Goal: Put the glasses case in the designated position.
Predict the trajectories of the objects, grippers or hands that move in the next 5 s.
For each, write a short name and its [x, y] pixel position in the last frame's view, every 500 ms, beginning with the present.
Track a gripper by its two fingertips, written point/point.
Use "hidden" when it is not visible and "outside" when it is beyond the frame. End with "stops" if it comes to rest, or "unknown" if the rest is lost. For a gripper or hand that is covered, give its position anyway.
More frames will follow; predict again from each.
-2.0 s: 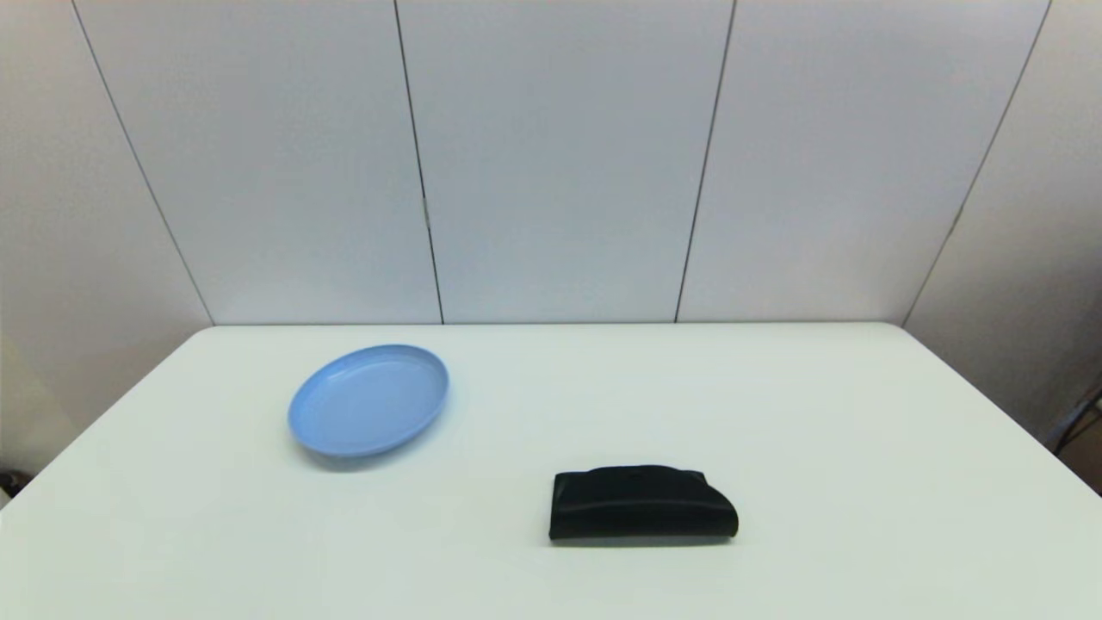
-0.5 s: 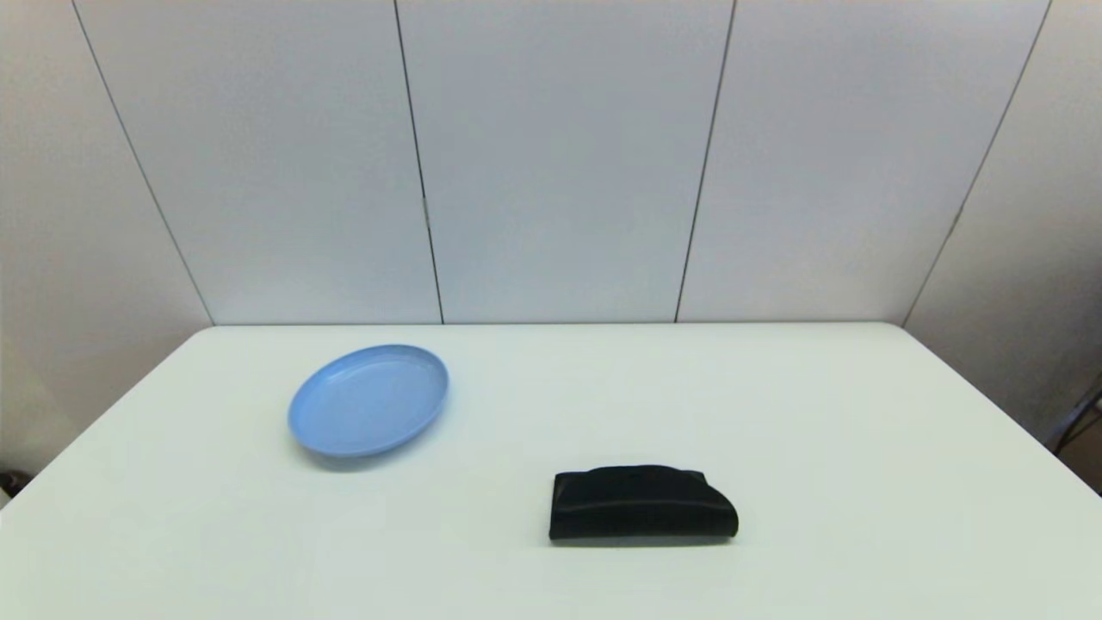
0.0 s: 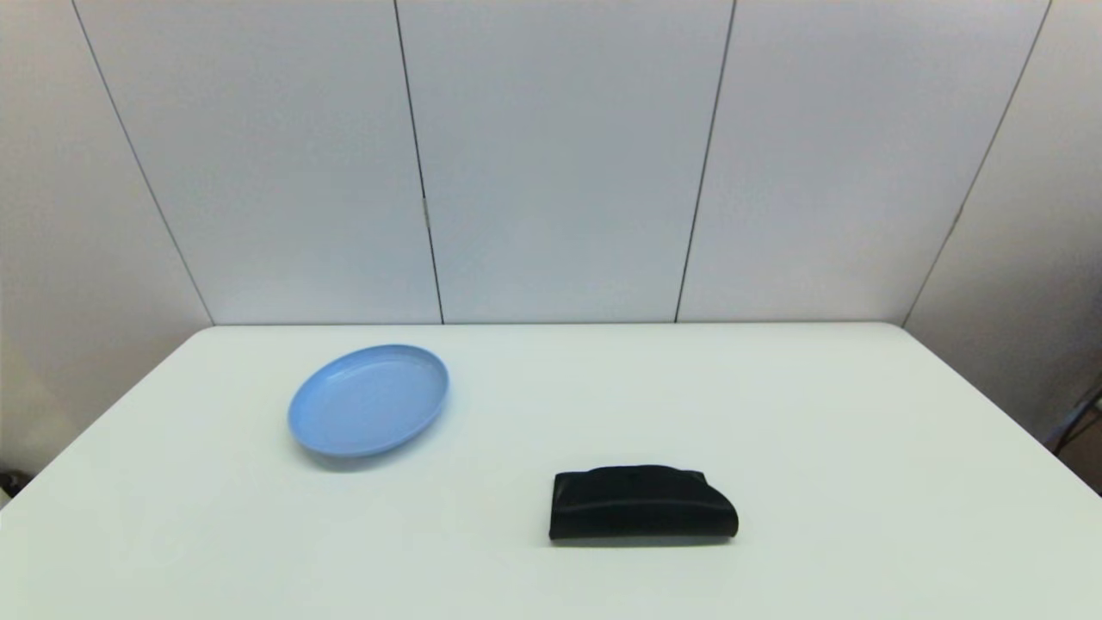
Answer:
robot's left gripper: outside outside outside outside outside/[51, 617] outside outside/[3, 368] [21, 237]/[86, 348] [169, 272]/[149, 430] [326, 322]/[288, 468] [440, 386]/[410, 514]

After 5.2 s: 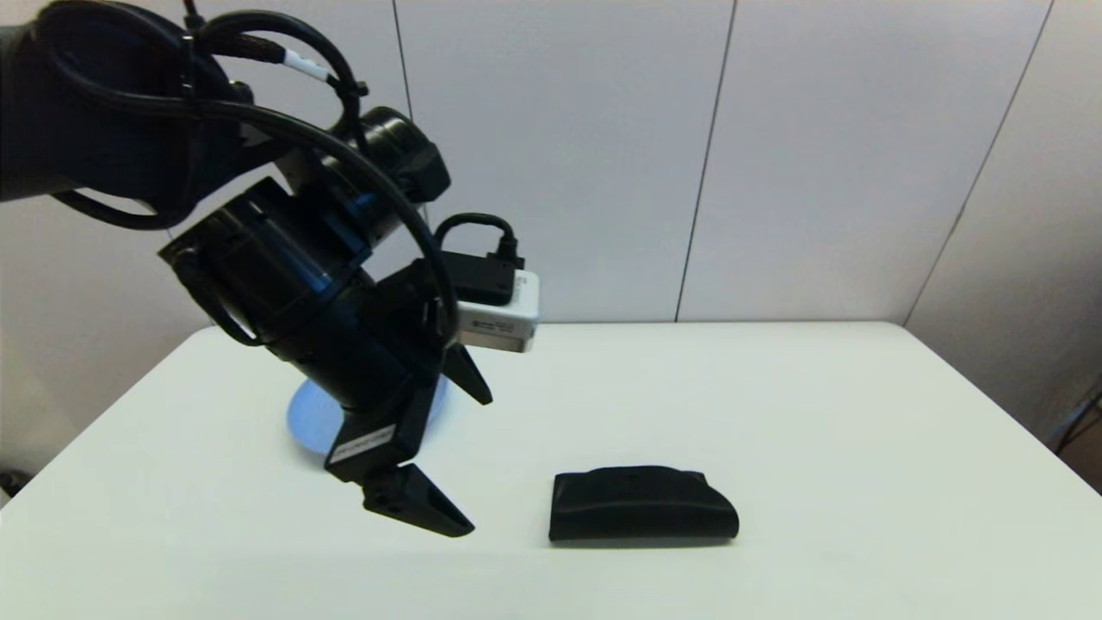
robot's left gripper: [480, 400]/[457, 526] [547, 423]/[558, 544] [598, 410]/[621, 515] [606, 444]/[631, 546] [601, 443]/[630, 539] [601, 453]/[630, 549] [607, 451]/[637, 543] [608, 457]/[639, 549] [611, 467]/[642, 560] stops

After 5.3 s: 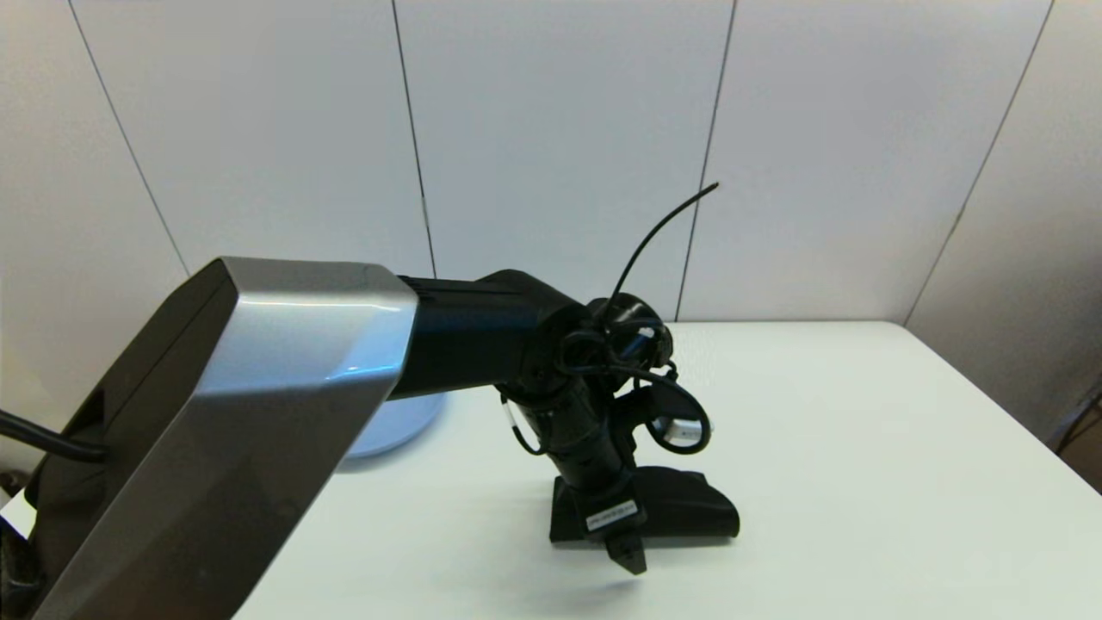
black glasses case: [642, 505] [642, 505] [642, 505] [644, 506] [646, 506] [650, 501] [654, 477] [638, 425] [562, 349] [405, 319] [227, 305]
robot's left gripper: [610, 470]/[640, 562] [603, 460]/[637, 549] [603, 465]/[636, 554] [603, 469]/[635, 550] [611, 487]/[626, 526] [612, 486]/[626, 522] [617, 465]/[626, 487] [600, 418]/[610, 438] [529, 343]/[541, 360] [374, 303]/[386, 318] [185, 300]/[200, 315]

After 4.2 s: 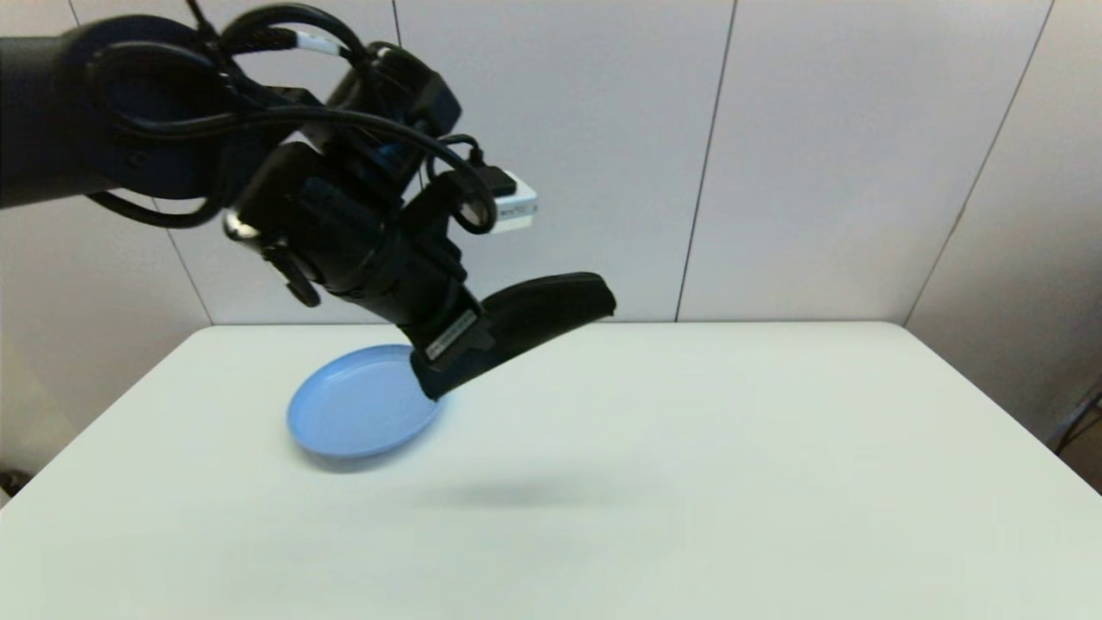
black glasses case: [511, 327] [333, 313] [201, 323] [197, 398] [212, 458] [254, 469] [275, 478] [286, 486] [289, 496] [289, 506] [281, 523]
robot's left gripper: [480, 324]/[492, 340] [284, 294]/[298, 308] [166, 303]/[178, 320] [181, 382]/[177, 406] [201, 432]/[188, 456] [247, 446]/[236, 467] [271, 458]/[263, 478] [277, 468]/[270, 487] [286, 474]/[279, 493] [284, 485]/[276, 504] [277, 503]/[269, 523]

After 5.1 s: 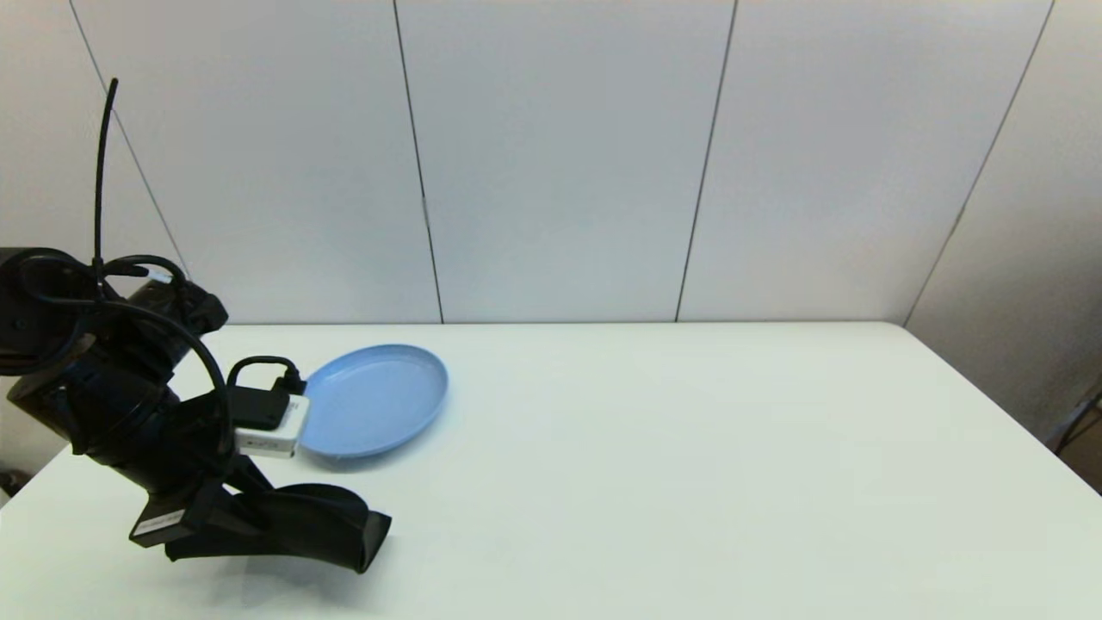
black glasses case: [279, 527] [282, 536] [282, 542] stops
robot's left gripper: [275, 504]/[267, 524] [276, 496]/[259, 540] [281, 480]/[250, 560] [274, 457]/[246, 552] [254, 404]/[249, 503] [202, 347]/[243, 435] [65, 327]/[168, 379] outside/[98, 418] outside/[82, 557] outside outside

